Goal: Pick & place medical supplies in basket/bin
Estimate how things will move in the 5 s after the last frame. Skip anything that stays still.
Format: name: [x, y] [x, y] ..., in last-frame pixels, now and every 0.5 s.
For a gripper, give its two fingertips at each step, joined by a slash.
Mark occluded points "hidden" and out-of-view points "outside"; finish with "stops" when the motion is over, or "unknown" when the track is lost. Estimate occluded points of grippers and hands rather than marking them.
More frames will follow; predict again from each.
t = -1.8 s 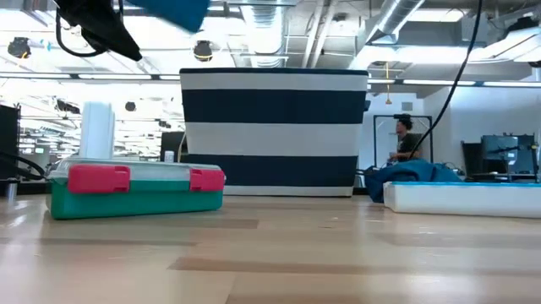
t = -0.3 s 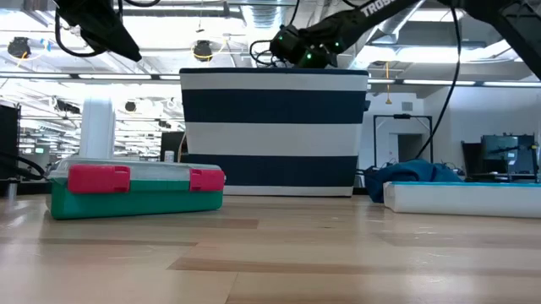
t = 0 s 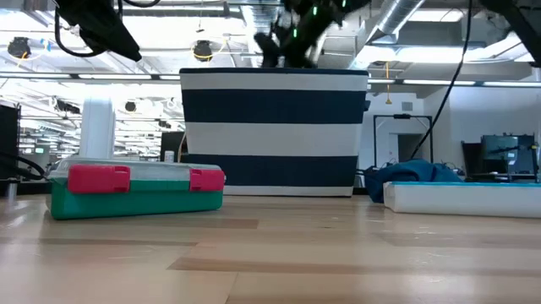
green plastic case with red latches: [136, 188] [136, 188] [136, 188] [137, 188] [140, 188] [140, 188] [140, 188] [135, 187] [128, 186] [141, 150] [185, 61]
robot's left gripper: [140, 59]/[138, 53] [136, 75]/[134, 67] [158, 127]/[155, 118] [170, 161]/[173, 159] [178, 143]/[184, 141] [169, 142]/[175, 139] [177, 159]/[183, 159] [165, 162]/[170, 164] [140, 185]/[142, 192] [137, 170]/[137, 171] [185, 1]/[185, 1]
robot's right gripper: [257, 78]/[269, 84] outside/[258, 12] outside [251, 5]/[260, 14] [254, 12]/[263, 19] [256, 16]/[265, 23] [256, 16]/[265, 23] [256, 16]/[265, 24] [254, 12]/[264, 22] [255, 5]/[265, 17] [328, 16]/[333, 24]

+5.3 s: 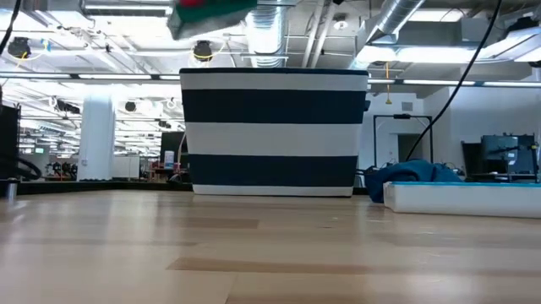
green plastic case with red latches: [211, 8] [268, 66] hidden hidden [254, 83] hidden hidden hidden hidden hidden hidden
robot's left gripper: [220, 0]/[220, 0] [267, 78]/[267, 78] [255, 130]/[256, 129] [247, 131]/[251, 130] [247, 85]/[251, 82] [254, 101]/[258, 97] [242, 129]/[246, 129] [237, 59]/[240, 55] outside outside outside
robot's right gripper: outside/[337, 4] [339, 15]/[347, 24] [342, 35]/[351, 41] [339, 37]/[349, 44] [341, 37]/[351, 44] [341, 35]/[351, 43] [345, 28]/[354, 37] [341, 35]/[351, 43] [342, 36]/[352, 43] [342, 36]/[349, 42] [339, 38]/[347, 44]

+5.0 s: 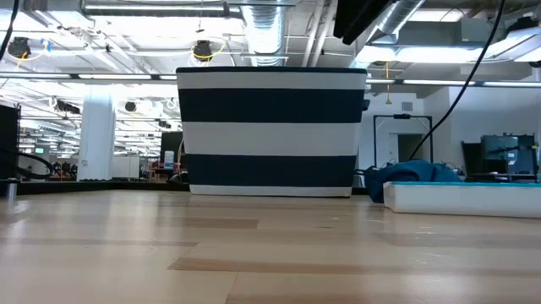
red medicine bottle with white cap: hidden hidden hidden [13, 226] [139, 236] [165, 252] [169, 255] [342, 258] [413, 256] [448, 253] [469, 252]
robot's right gripper: [339, 38]/[347, 44] [336, 36]/[344, 43] [335, 35]/[343, 43] [334, 35]/[342, 42] outside/[321, 0] [335, 52]/[294, 82] outside/[131, 7] outside/[19, 167] [211, 152]/[191, 148] outside/[392, 30] outside/[384, 78]

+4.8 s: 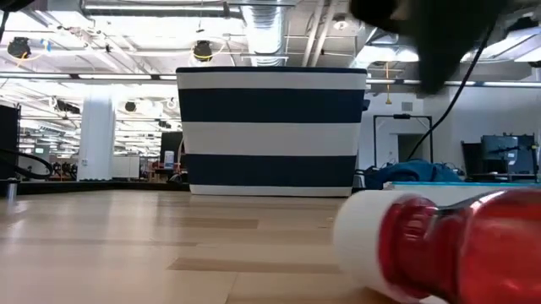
robot's left gripper: outside outside outside outside outside outside outside outside outside outside [26, 57]/outside
robot's right gripper: outside/[445, 89] outside/[407, 96] [470, 201]/[483, 232] [421, 191]/[449, 224] outside [467, 161]/[445, 169] outside/[517, 55] outside outside outside outside

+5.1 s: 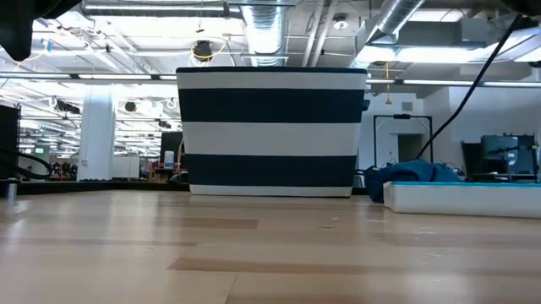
red medicine bottle with white cap: hidden hidden hidden [343, 5] [310, 57] hidden hidden hidden hidden hidden hidden
flat white box with blue top: [469, 199] [469, 199] [469, 199] [469, 199] [469, 199] [469, 199] [469, 199] [469, 199] [464, 199] [456, 198] [448, 198]
robot's left gripper: [22, 58]/outside [21, 55]/outside [21, 55]/outside [22, 55]/outside [74, 48]/outside [127, 70]/[115, 74] [139, 82]/[136, 88] [147, 85]/[147, 92] [163, 83]/[161, 83] [152, 81]/[148, 82] [153, 81]/[148, 81]
robot's right gripper: outside outside outside outside [291, 51]/[298, 50] [283, 119]/[289, 117] [272, 115]/[283, 117] [295, 33]/[304, 42] outside/[376, 0] [510, 120]/[502, 117] [509, 195]/[506, 185]

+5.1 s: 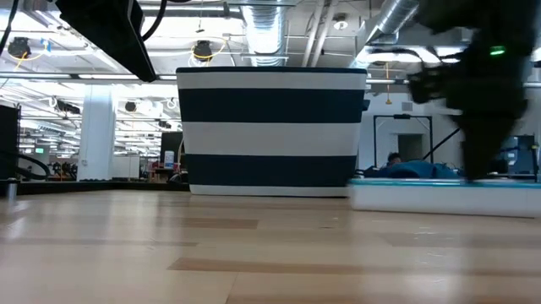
flat white box with blue top: [446, 198] [394, 197] [342, 195] [321, 195] [305, 192] [294, 192] [294, 193] [294, 193] [290, 194] [284, 195] [277, 197]
robot's left gripper: [153, 81]/[148, 81] [169, 72]/[169, 70] [271, 71]/[282, 60] [322, 147]/[323, 147] [297, 201]/[297, 201] [244, 154]/[244, 154] [199, 38]/[199, 38] [155, 26]/[155, 26] [144, 12]/[144, 12] stops
robot's right gripper: [476, 195]/[480, 187] [319, 141]/[338, 158] [347, 137]/[363, 143] [344, 130]/[362, 131] [354, 134]/[369, 134] [348, 137]/[362, 141] [320, 137]/[333, 141] [319, 161]/[330, 162] [324, 184]/[330, 183] [319, 183]/[323, 183] [307, 141]/[309, 142]

